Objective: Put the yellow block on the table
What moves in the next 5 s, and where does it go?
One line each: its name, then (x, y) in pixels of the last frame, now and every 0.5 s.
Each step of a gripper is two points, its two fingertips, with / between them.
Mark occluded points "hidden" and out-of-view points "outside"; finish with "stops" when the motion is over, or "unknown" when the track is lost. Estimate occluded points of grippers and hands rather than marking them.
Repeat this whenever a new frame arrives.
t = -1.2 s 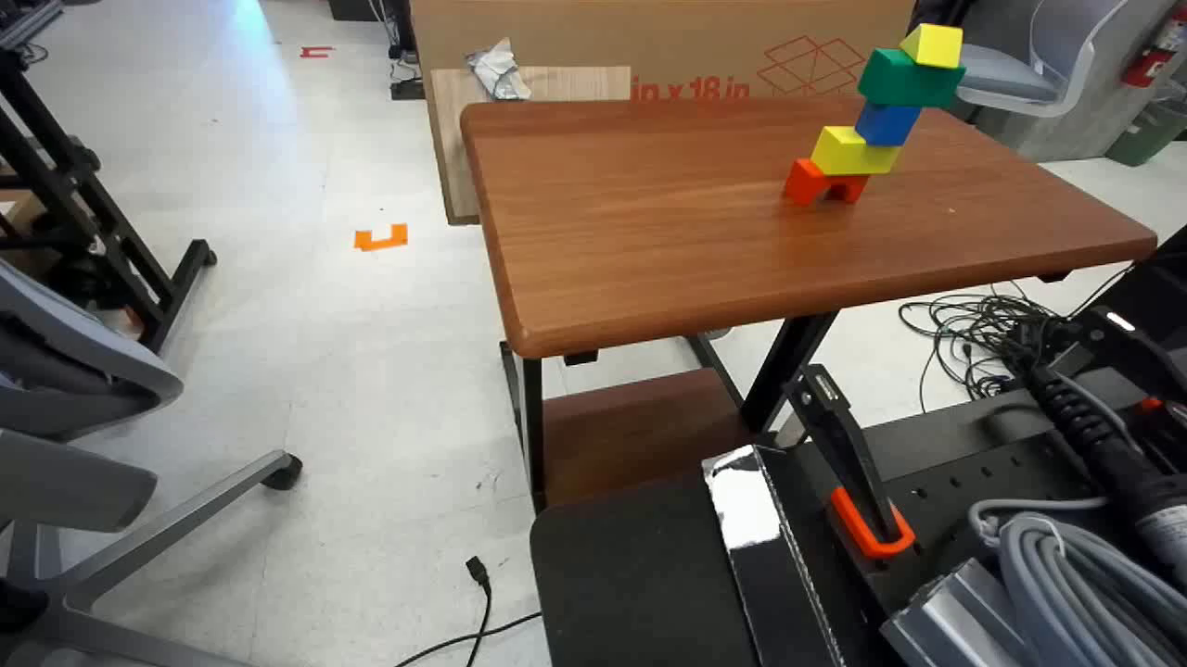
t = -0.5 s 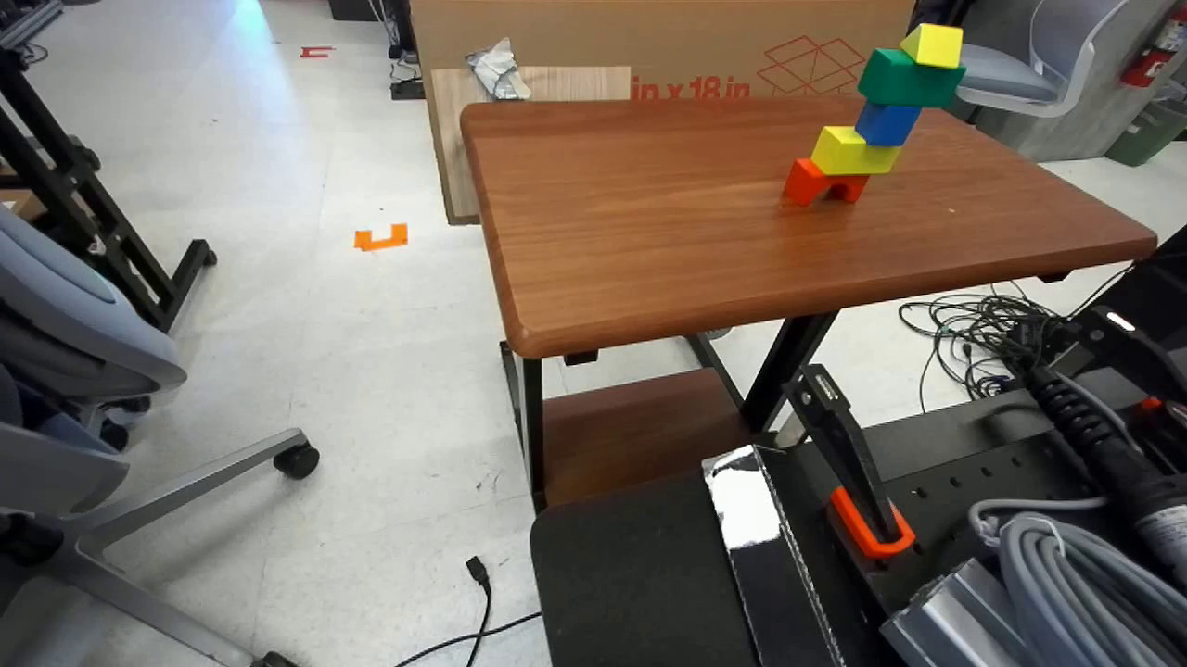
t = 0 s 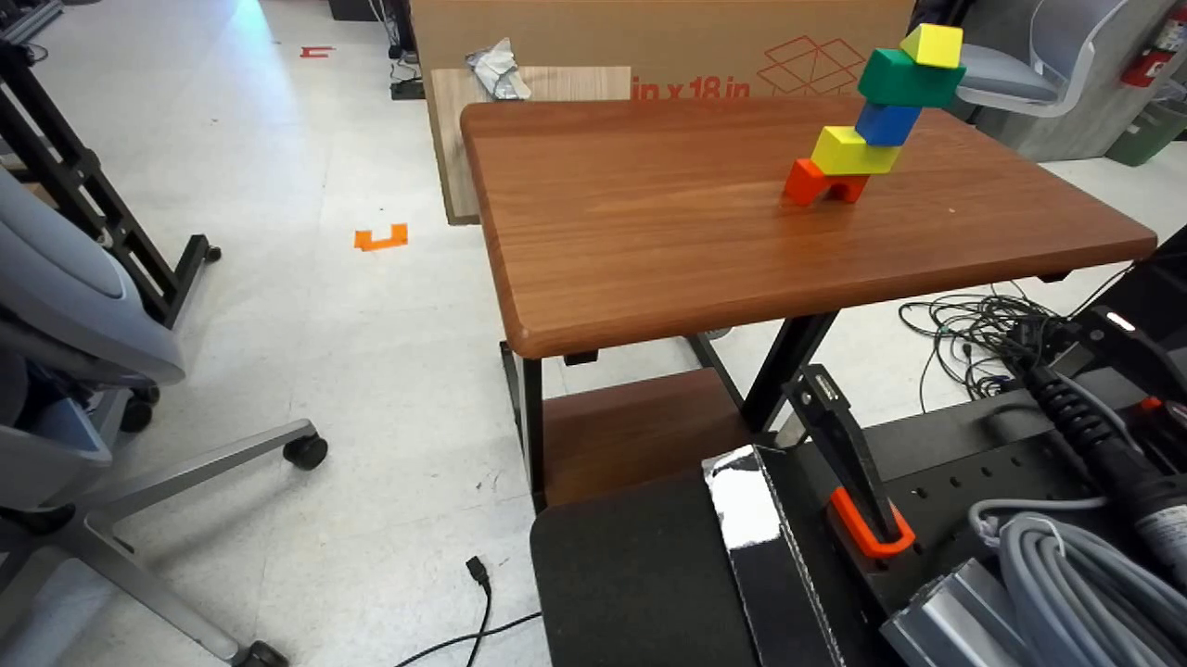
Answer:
small yellow cube: (933, 46) (933, 46) (933, 46) (933, 46) (933, 46) (933, 46) (931, 45) (930, 45) (931, 36) (973, 9) (946, 53)
black robot gripper: outside outside outside outside outside outside outside (900, 44)/(951, 54) (901, 37)/(953, 46) (947, 13)/(997, 19) (921, 56)/(969, 61)

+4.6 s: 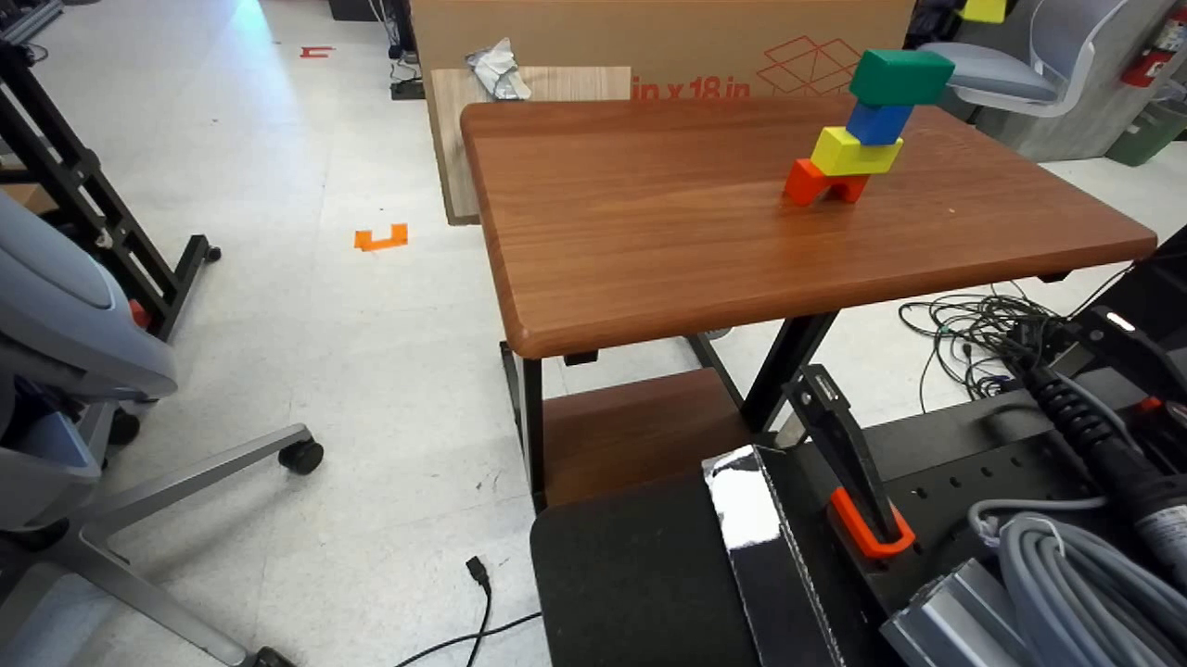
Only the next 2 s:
small yellow cube: (983, 4) (937, 65) (890, 126) hidden hidden
black robot gripper: (957, 7)/(1007, 13) (912, 68)/(960, 73) (866, 128)/(913, 133) outside outside

